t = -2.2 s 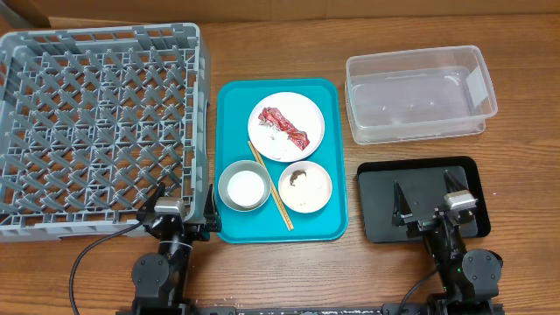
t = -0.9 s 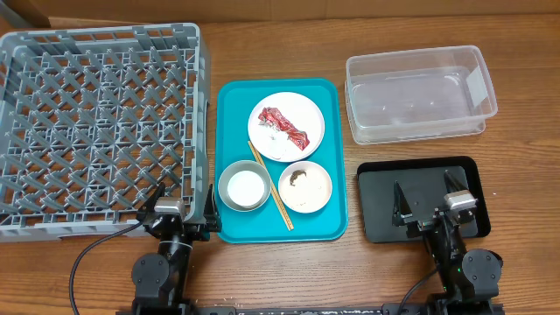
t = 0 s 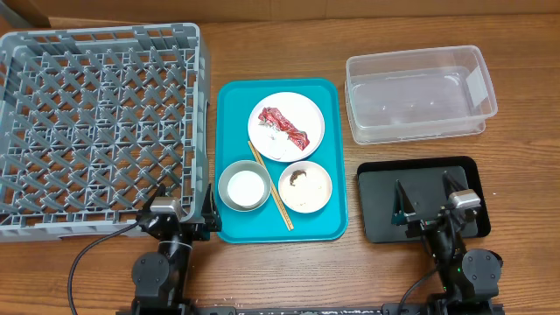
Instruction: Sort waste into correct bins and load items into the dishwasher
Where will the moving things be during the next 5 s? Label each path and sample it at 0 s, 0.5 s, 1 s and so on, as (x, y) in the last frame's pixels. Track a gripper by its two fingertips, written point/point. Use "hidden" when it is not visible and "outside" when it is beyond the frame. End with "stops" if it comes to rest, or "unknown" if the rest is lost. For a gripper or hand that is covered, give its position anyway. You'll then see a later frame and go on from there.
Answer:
crumpled white napkin: (278, 135) (278, 135) (278, 135) (278, 135) hidden hidden (278, 135) (300, 104) (332, 57) (418, 94) (418, 94)
red wrapper: (284, 127) (284, 127) (284, 127) (284, 127) (284, 127) (284, 127) (284, 127) (288, 124) (295, 118) stops
robot's left gripper: (165, 186)/(210, 186) (157, 201)/(204, 197) (155, 194)/(203, 188) (123, 215)/(169, 192) (124, 211)/(167, 186) (110, 177)/(156, 155) stops
robot's right gripper: (397, 182)/(443, 174) (408, 177)/(454, 175) (405, 137)/(452, 143) (351, 119)/(392, 115) (272, 127)/(307, 116) (263, 141)/(294, 134) (275, 146)/(285, 144) (289, 136)/(289, 136) (398, 77)/(398, 77) (377, 75)/(402, 83) (297, 109)/(325, 101)

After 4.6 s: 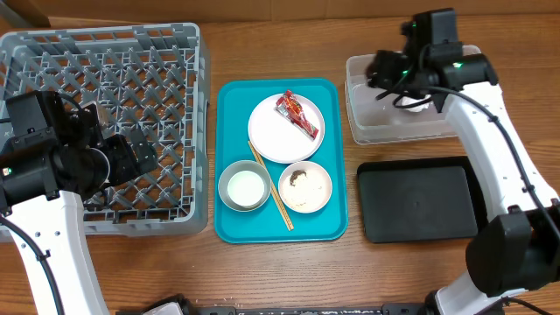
red wrapper: (297, 115) (297, 115) (297, 115) (296, 115) (354, 69) (398, 75) hidden hidden (401, 100) stops
robot's left gripper: (110, 174)/(156, 153) (109, 173)/(155, 152) (109, 172)/(155, 151) (109, 173)/(155, 152) (109, 173)/(155, 152) (109, 172)/(155, 151) (110, 169)/(157, 152) (150, 156)/(198, 159) stops
robot's right gripper: (360, 75)/(386, 80) (294, 116)/(321, 109) (298, 131)/(316, 126) (306, 136)/(306, 136) (336, 98)/(336, 98) (385, 90)/(413, 108) (368, 109)/(407, 114) (295, 180)/(326, 165) (286, 208)/(301, 198) (277, 215)/(288, 207) (288, 204)/(288, 204)

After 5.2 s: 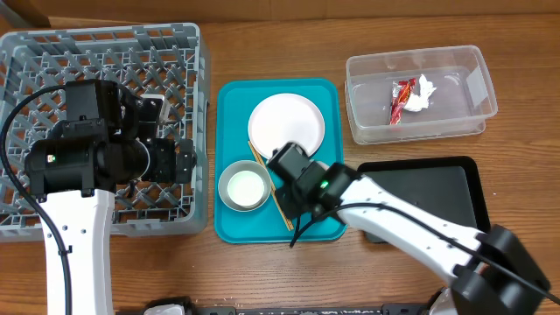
pale pink bowl: (306, 186) (365, 172) (394, 177) (414, 170) (417, 167) (407, 165) (379, 165) (374, 163) (351, 145) (347, 137) (334, 118)
white rice: hidden (384, 179) (405, 193) (420, 204) (423, 202) stops
robot's right gripper: (293, 194)/(293, 194) (357, 154)/(357, 154) (393, 163)/(393, 163) (428, 154)/(428, 154) (431, 152)/(431, 152) (424, 151)/(424, 151) (363, 140)/(363, 140) (359, 158)/(359, 158) (377, 135)/(377, 135) (357, 144)/(357, 144) (322, 122)/(322, 122)

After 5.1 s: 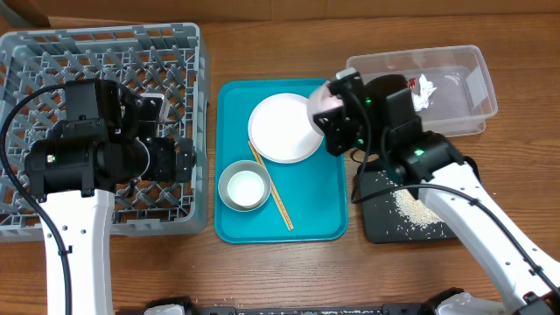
pale pink bowl: (327, 109) (296, 121) (286, 131) stops
white cup: (245, 187) (245, 187) (245, 187) (245, 187) (245, 187) (269, 162) (288, 132) (296, 115) (303, 97) stops
grey bowl: (244, 186) (244, 186) (244, 186) (244, 186) (244, 186) (252, 186) (258, 186) stops
wooden chopstick: (270, 186) (270, 186) (270, 186) (270, 186) (270, 186) (275, 182) (280, 178) stops
wooden chopstick: (272, 185) (272, 185) (272, 185) (272, 185) (272, 185) (278, 180) (284, 176) stops
robot's left gripper: (146, 155)/(195, 158) (146, 155)/(195, 158) (146, 155)/(195, 158) (146, 155)/(195, 158) (146, 155)/(195, 158) (147, 155)/(195, 158) (205, 130)/(242, 137) (284, 100)/(305, 128) (286, 97)/(306, 126) (288, 89)/(308, 120) (297, 91)/(309, 116)
robot's right gripper: (315, 118)/(315, 118) (280, 136)/(281, 135) (279, 146)/(291, 138) (266, 154)/(289, 142) (258, 184)/(273, 178) (276, 181)/(276, 181) (335, 105)/(335, 105) (321, 106)/(321, 106) (320, 107)/(320, 107) (315, 111)/(315, 111) (315, 111)/(315, 111)

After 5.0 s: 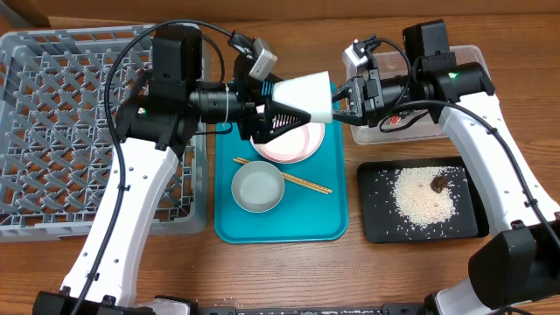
white cup: (303, 98) (300, 98) (233, 112) (145, 145) (117, 168) (122, 174) (119, 172) (119, 172) hidden hidden (119, 172)
grey bowl: (258, 186) (258, 186) (258, 186) (258, 186) (258, 186) (258, 186) (258, 186) (258, 186) hidden hidden (161, 86)
robot's left gripper: (298, 92)/(308, 115) (296, 95)/(306, 113) (219, 114)/(239, 118) (100, 169)/(124, 155) (103, 179)/(127, 165) (100, 177)/(137, 154) (182, 145)/(228, 139) (269, 169)/(297, 177) (283, 196)/(283, 197) (242, 135)/(242, 135) (169, 86)/(169, 86)
robot's right gripper: (315, 111)/(315, 111) (315, 111)/(315, 114) (352, 118)/(367, 126) (402, 126)/(424, 134) (403, 129)/(425, 136) (400, 129)/(428, 138) stops

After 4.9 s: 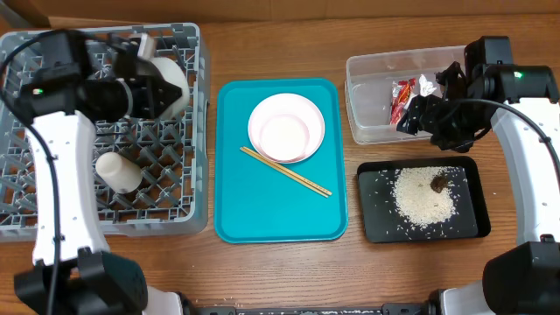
grey bowl: (167, 88) (135, 78) (122, 99) (109, 116) (109, 116) hidden hidden hidden hidden (109, 116) (109, 116)
wooden chopstick: (284, 172) (284, 172) (284, 172) (284, 172) (284, 172) (284, 172) (282, 176) (269, 191) (263, 193) stops
wooden chopstick: (287, 171) (287, 171) (287, 171) (287, 171) (287, 171) (287, 171) (286, 172) (275, 184) (265, 188) stops
robot's left gripper: (181, 92)/(181, 92) (141, 81)/(141, 81) (120, 106)/(121, 104) (108, 123)/(118, 106) (133, 127)/(163, 112) (187, 128)/(225, 127) (193, 129)/(232, 130) (192, 130)/(232, 130) (192, 134)/(232, 133) (212, 163)/(254, 147) (235, 196)/(273, 179)
robot's right gripper: (399, 130)/(430, 141) (399, 131)/(430, 142) (399, 131)/(430, 142) (397, 135)/(427, 145) (356, 158)/(362, 158) (326, 180)/(328, 180) (324, 188)/(326, 188) (291, 217)/(293, 217) (278, 226)/(282, 226) (350, 155)/(360, 157) (385, 152)/(395, 155)

